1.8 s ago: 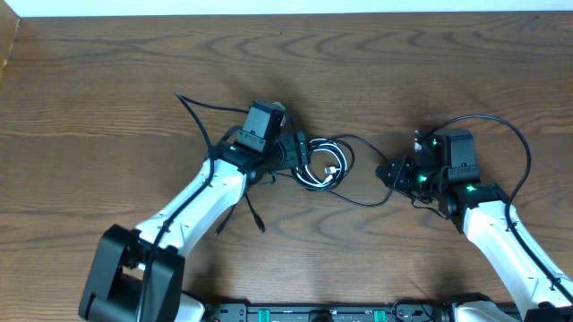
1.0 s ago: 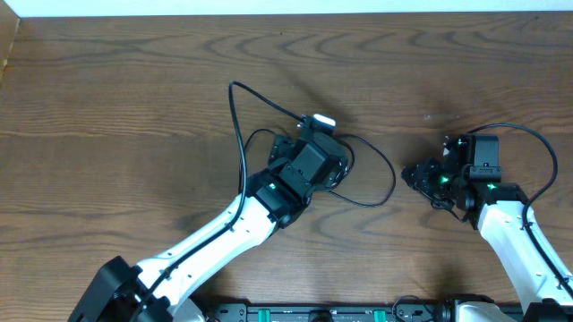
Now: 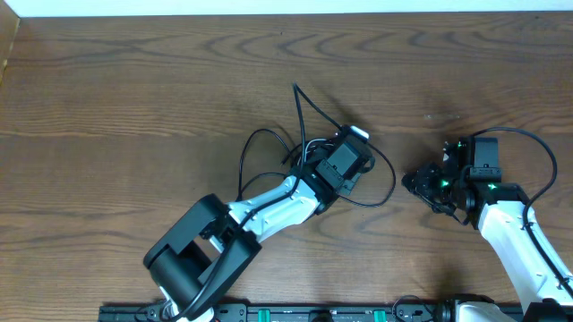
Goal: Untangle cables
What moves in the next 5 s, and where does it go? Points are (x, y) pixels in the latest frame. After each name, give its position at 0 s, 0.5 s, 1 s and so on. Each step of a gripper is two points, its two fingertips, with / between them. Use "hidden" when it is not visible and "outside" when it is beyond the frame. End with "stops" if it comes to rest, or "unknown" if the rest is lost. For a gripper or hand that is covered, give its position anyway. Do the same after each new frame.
white cable: (321, 164) (328, 157) (335, 150) (342, 148) (347, 154) (362, 169) (365, 180) (354, 182) (357, 174) (362, 173) (365, 173)
black cable: (313, 173) (317, 168) (322, 163) (325, 162) (329, 167) (339, 176) (342, 182) (339, 181) (340, 176) (343, 176) (345, 177)
robot's left gripper: (332, 153)/(354, 166) (333, 158)/(348, 167) (337, 162)/(339, 163) (355, 152)/(356, 153) (355, 158)/(356, 159) (373, 165)/(375, 166) (329, 135)/(332, 136) (306, 141)/(330, 147) (330, 166)/(349, 178) (341, 174)/(359, 192) (346, 176)/(365, 196)
robot's right gripper: (406, 179)/(415, 187) (405, 180)/(415, 188) (401, 181)/(410, 188) (369, 176)/(378, 182) (360, 164)/(369, 170) (362, 177)/(365, 179) (379, 184)/(379, 184) (364, 181)/(364, 181) (367, 175)/(367, 175) (370, 173)/(370, 173) (375, 178)/(375, 178)

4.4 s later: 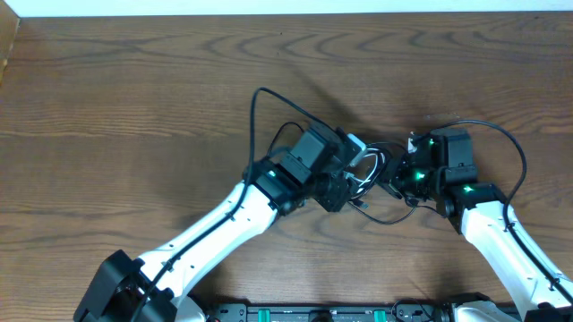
white cable: (362, 173) (364, 173) (367, 174) (370, 174) (369, 176) (369, 177) (369, 179) (360, 171) (345, 155) (334, 150) (326, 156)
black cable: (343, 175) (344, 176) (346, 178) (347, 179) (347, 179) (347, 180) (346, 181) (346, 177) (339, 172) (327, 167) (319, 170)
robot's left gripper: (340, 174)/(359, 191) (347, 175)/(365, 194) (348, 184)/(365, 204) (349, 182)/(367, 203) (360, 179)/(375, 197) (358, 176)/(370, 187) (343, 159)/(344, 160) (308, 129)/(309, 129) (283, 112)/(285, 112) (312, 126)/(314, 126) (315, 131)/(316, 131)
robot's right gripper: (370, 173)/(370, 173) (375, 178)/(375, 178) (377, 177)/(377, 177) (377, 177)/(377, 177) (376, 178)/(376, 178) (377, 179)/(377, 179) (375, 186)/(375, 186) (399, 195)/(399, 195) (397, 186)/(397, 186) (361, 164)/(363, 162) (358, 156)/(363, 154)

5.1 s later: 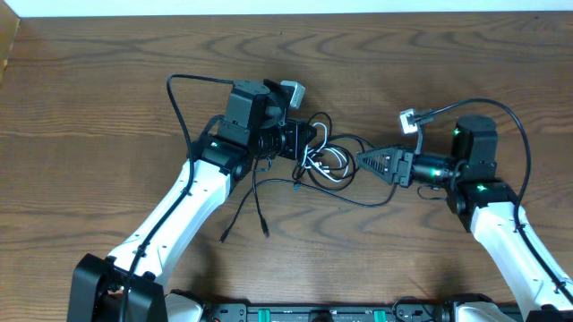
white cable: (325, 157) (325, 170) (326, 171) (329, 170) (328, 170) (327, 171) (326, 172) (324, 172) (322, 174) (323, 171) (345, 146)
black cable: (318, 170) (318, 171) (319, 174) (320, 174) (319, 175) (319, 178) (318, 181) (318, 181) (317, 182) (316, 186) (331, 179)
robot's left gripper: (315, 131)/(316, 131) (314, 132)/(318, 133) (305, 130)/(308, 129) (285, 134)/(293, 131) (290, 142)/(292, 142) (285, 164)/(286, 163) (281, 166)/(282, 165) stops
robot's right gripper: (356, 158)/(363, 156) (333, 172)/(348, 173) (333, 175)/(348, 179) (377, 201)/(389, 207) (377, 154)/(392, 160) (324, 153)/(339, 153) (304, 157)/(319, 158) (300, 159)/(313, 157) (298, 172)/(304, 172) (306, 155)/(306, 155) (363, 91)/(363, 91)

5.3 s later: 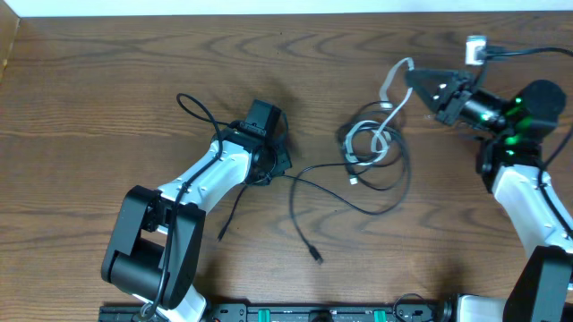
white cable: (377, 127) (394, 123) (384, 124) (390, 122) (395, 129) (400, 135) (392, 148) (383, 159) (381, 160) stops
black cable: (353, 170) (377, 163) (373, 165) (375, 163) (371, 171) (368, 180) stops
robot's left gripper: (279, 170)/(280, 169) (302, 148)/(314, 146) (327, 133)/(348, 137) (338, 132)/(362, 136) (341, 143)/(342, 143) (283, 132)/(284, 132) (260, 123)/(262, 123) (257, 129)/(262, 127) stops
robot's right gripper: (413, 72)/(413, 72) (394, 88)/(394, 88) (377, 89)/(377, 89) (409, 74)/(409, 74) (450, 37)/(450, 37) (469, 70)/(469, 70) (387, 139)/(405, 144) (399, 159)/(408, 162) (397, 171)/(404, 173) (390, 167)/(398, 170) (395, 172)/(395, 172)

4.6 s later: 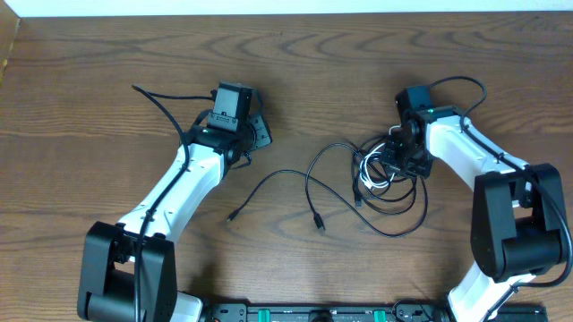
robot's left gripper: (256, 132)/(263, 130) (256, 133)/(263, 130) (255, 133)/(263, 130) (253, 135)/(265, 131) (250, 136)/(267, 130) (251, 136)/(268, 130) (255, 138)/(272, 132) (256, 138)/(273, 132) (258, 138)/(274, 132) (304, 135)/(318, 134) (359, 154)/(376, 158)
robot's right gripper: (390, 170)/(397, 172) (394, 172)/(394, 172) (387, 132)/(387, 132) (400, 144)/(408, 145) (390, 165)/(395, 166) (389, 175)/(394, 176) (390, 172)/(393, 173) (386, 173)/(386, 173) (367, 150)/(367, 150) (368, 143)/(372, 143) (434, 134)/(443, 137)

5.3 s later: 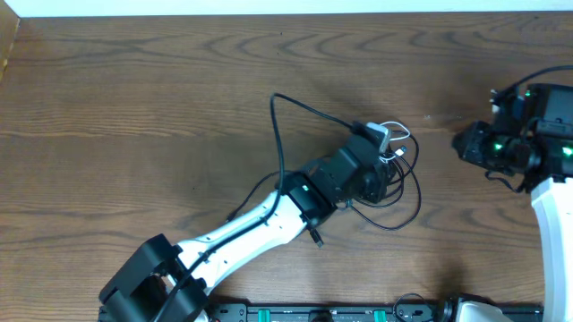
white cable: (378, 155) (378, 155) (378, 155) (378, 155) (378, 155) (379, 157) (378, 156) (362, 144) (351, 136) stops
black cable: (358, 181) (358, 181) (358, 181) (358, 181) (358, 181) (359, 182) (358, 181) (347, 171) (338, 164) stops
robot's left gripper: (378, 163)/(396, 171) (392, 158)/(410, 169) (387, 168)/(403, 179) (386, 173)/(398, 182) (389, 170)/(401, 179) (389, 173)/(398, 180) (389, 176)/(390, 177) (371, 126)/(372, 126) (337, 112)/(339, 113) (317, 103)/(319, 103) (297, 106)/(299, 106)
robot's right gripper: (458, 141)/(467, 144) (470, 144)/(481, 149) (470, 147)/(481, 152) (470, 147)/(482, 153) (469, 147)/(482, 153) (469, 149)/(482, 155) (471, 151)/(484, 157) (471, 151)/(483, 157) (438, 150)/(450, 156) (382, 153)/(398, 157) (336, 150)/(353, 150)

